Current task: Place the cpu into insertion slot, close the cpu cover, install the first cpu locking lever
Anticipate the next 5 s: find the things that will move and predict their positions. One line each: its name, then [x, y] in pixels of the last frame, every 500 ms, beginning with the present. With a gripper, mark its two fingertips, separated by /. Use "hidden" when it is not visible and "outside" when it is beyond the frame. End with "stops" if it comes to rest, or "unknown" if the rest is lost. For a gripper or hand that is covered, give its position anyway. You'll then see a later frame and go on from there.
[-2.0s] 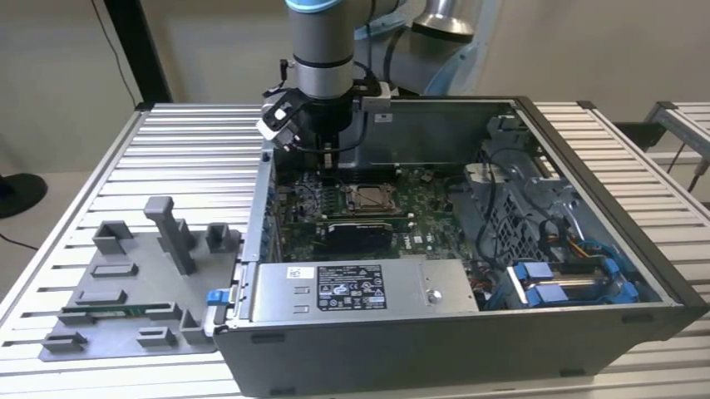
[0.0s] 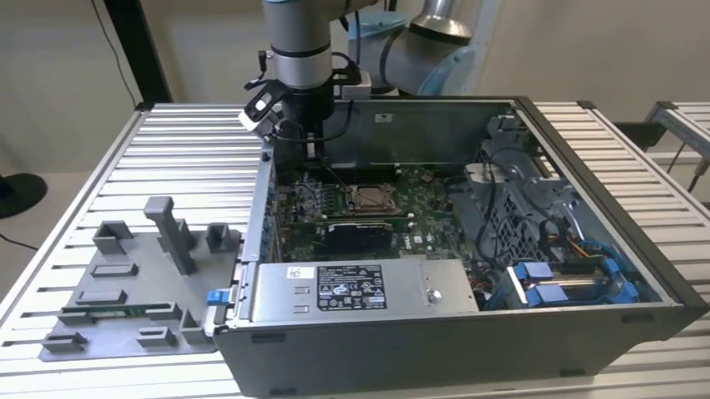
metal CPU locking lever: [335, 176] [335, 176] [335, 176] [335, 176] [335, 176] [336, 176] [339, 174] [343, 172] [345, 171] stops
gripper: [317, 176]/[317, 176] [315, 175]/[315, 175] [313, 173]/[313, 173] [312, 173]/[312, 173] [315, 172]/[315, 172] [317, 170]/[317, 170] [323, 168]/[323, 168] [329, 166]/[329, 166] [331, 166]/[331, 166] [335, 166]/[335, 166] [342, 166]/[342, 166]

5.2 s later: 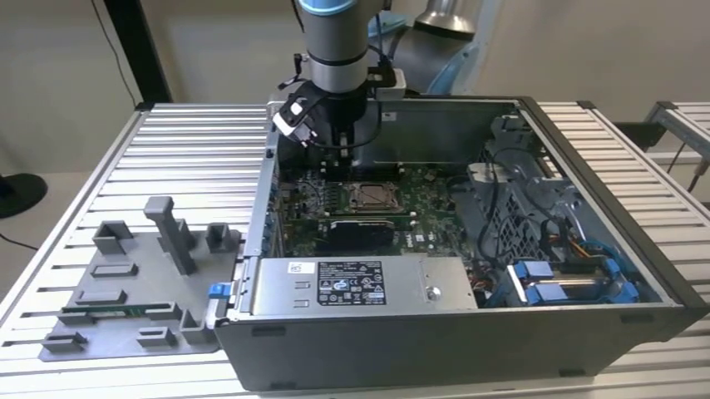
gripper: [346, 166]/[346, 166] [353, 165]/[353, 165] [353, 166]/[353, 166] [353, 170]/[353, 170] stops

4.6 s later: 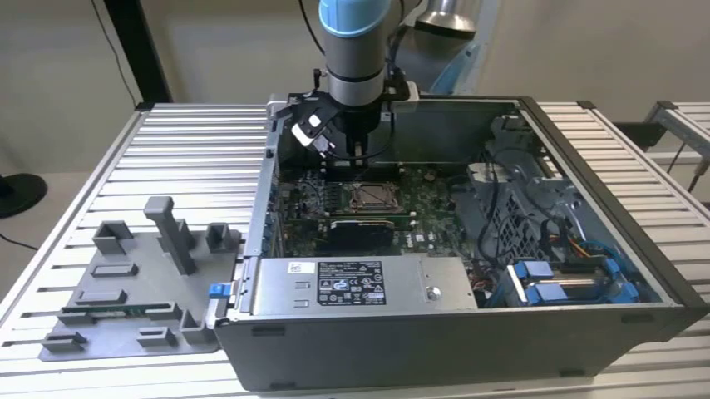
gripper: [357, 171]/[357, 171] [357, 172]/[357, 172] [359, 172]/[359, 172] [363, 174]/[363, 174] [364, 176]/[364, 176] [367, 178]/[367, 178] [369, 179]/[369, 179] stops

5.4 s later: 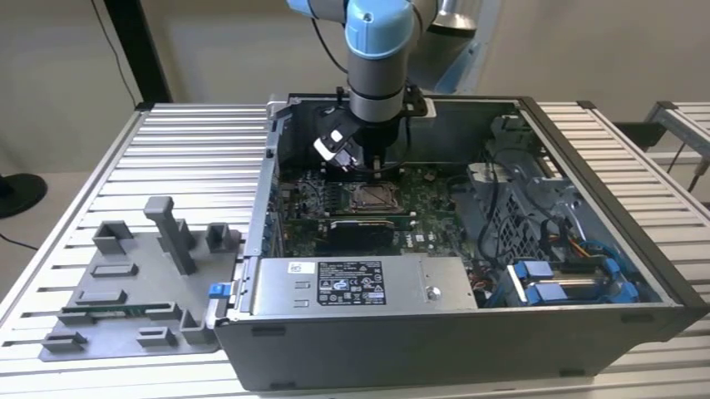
gripper: [373, 183]/[373, 183] [373, 184]/[373, 184] [374, 182]/[374, 182] [375, 179]/[375, 179] [375, 174]/[375, 174] [370, 172]/[370, 172] [364, 173]/[364, 173] [361, 171]/[361, 171] stops

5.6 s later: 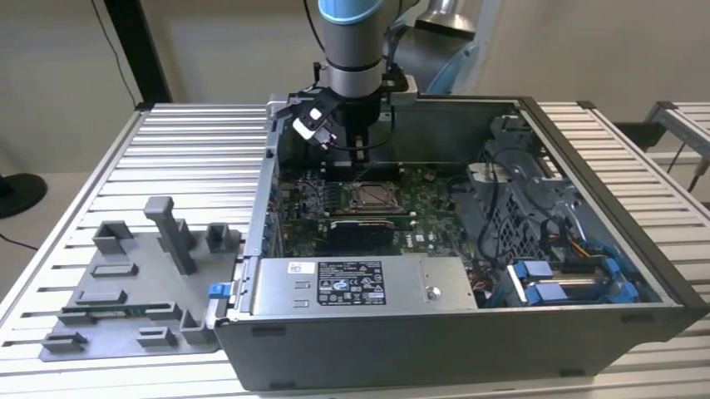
gripper: [357, 170]/[357, 170] [357, 171]/[357, 171] [357, 172]/[357, 172] [358, 174]/[358, 174] [360, 178]/[360, 178] [364, 180]/[364, 180] [367, 180]/[367, 180] stops

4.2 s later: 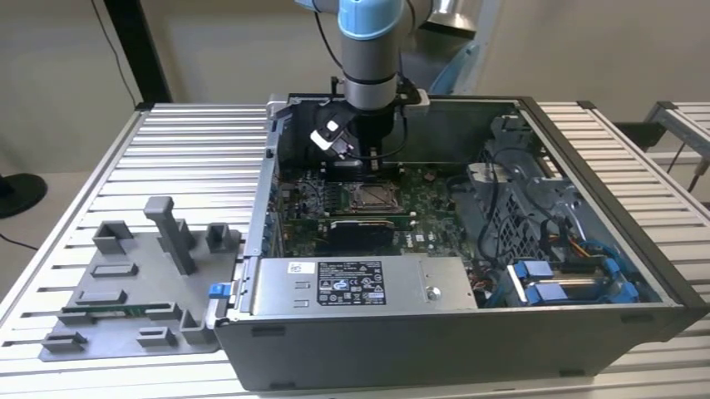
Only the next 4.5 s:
gripper: [370, 182]/[370, 182] [371, 183]/[371, 183] [372, 183]/[372, 183] [373, 182]/[373, 182] [375, 181]/[375, 181] [376, 175]/[376, 175] [375, 169]/[375, 169] [370, 167]/[370, 167] [365, 164]/[365, 164] [363, 161]/[363, 161]

